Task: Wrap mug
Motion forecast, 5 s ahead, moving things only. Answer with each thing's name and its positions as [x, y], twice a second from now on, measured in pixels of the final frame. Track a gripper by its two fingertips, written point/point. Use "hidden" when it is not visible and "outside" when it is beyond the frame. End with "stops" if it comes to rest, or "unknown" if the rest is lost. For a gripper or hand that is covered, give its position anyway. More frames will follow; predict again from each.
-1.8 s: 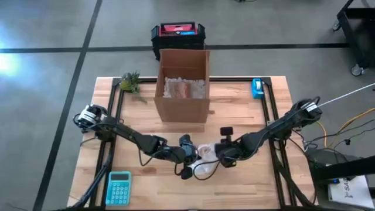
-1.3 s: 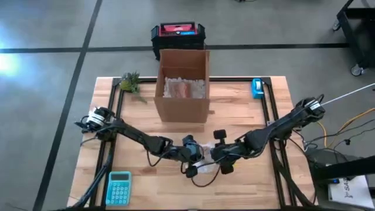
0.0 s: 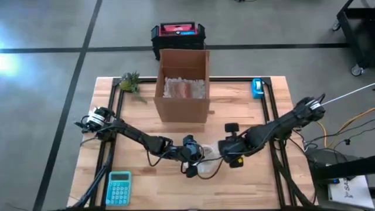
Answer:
beige mug: [202, 156] [202, 156] [201, 156] [199, 156] [198, 157] [197, 157] [197, 157] [195, 157] stops
bubble wrap sheet: [202, 158] [201, 159] [200, 160] [198, 160] [197, 160] [196, 160] [196, 160] [194, 160] stops
right gripper: [219, 147]/[220, 153] [215, 149]/[216, 154] [211, 153]/[211, 156] [206, 156]/[207, 158] [204, 157]/[205, 160] [204, 156]/[205, 159] [203, 157]/[203, 159] [198, 160]/[198, 162] [194, 159]/[195, 162] [191, 157]/[191, 160] [189, 153]/[189, 156]

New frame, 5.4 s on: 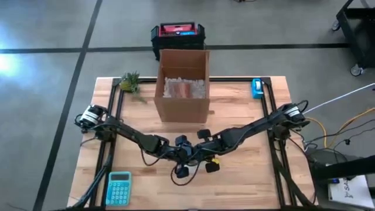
beige mug: [192, 158] [193, 158] [193, 158] [193, 158] [194, 158] [194, 158] [197, 158] [194, 139] [184, 96] [183, 70] [182, 82]
bubble wrap sheet: [191, 159] [195, 160] [195, 159] [193, 158] [195, 159] [195, 159] [197, 158] [194, 140] [184, 96] [182, 70] [182, 81]
left gripper: [197, 157]/[196, 159] [198, 156]/[198, 158] [202, 156]/[202, 158] [202, 154]/[202, 157] [200, 153]/[199, 162] [199, 152]/[197, 167] [201, 152]/[198, 168] [195, 135]/[196, 151] [180, 94]/[188, 112] [180, 65]/[188, 79] [181, 77]/[186, 88]
right gripper: [188, 155]/[189, 158] [205, 150]/[205, 152] [222, 152]/[222, 154] [223, 153]/[223, 155] [223, 154]/[223, 155] [222, 154]/[222, 155] stops

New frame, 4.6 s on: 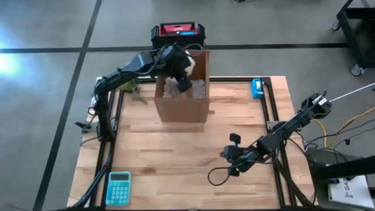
beige mug: [183, 66] [182, 86] [182, 91] stops
bubble wrap sheet: [182, 66] [182, 85] [182, 90] stops
left gripper: [181, 60]/[188, 73] [180, 81]/[186, 92] [180, 84]/[186, 98] [182, 101]/[183, 114] [183, 119]/[181, 129] [174, 135]/[173, 136] [158, 124]/[158, 126] [153, 124]/[153, 126] stops
right gripper: [219, 154]/[219, 155] [220, 154]/[220, 155] [219, 154]/[219, 155] [219, 154]/[219, 155] [219, 154]/[219, 155] [219, 153]/[219, 154] [218, 152]/[218, 153] [216, 144]/[216, 145] [225, 131]/[225, 133] [234, 127]/[234, 128] [236, 126]/[236, 127]

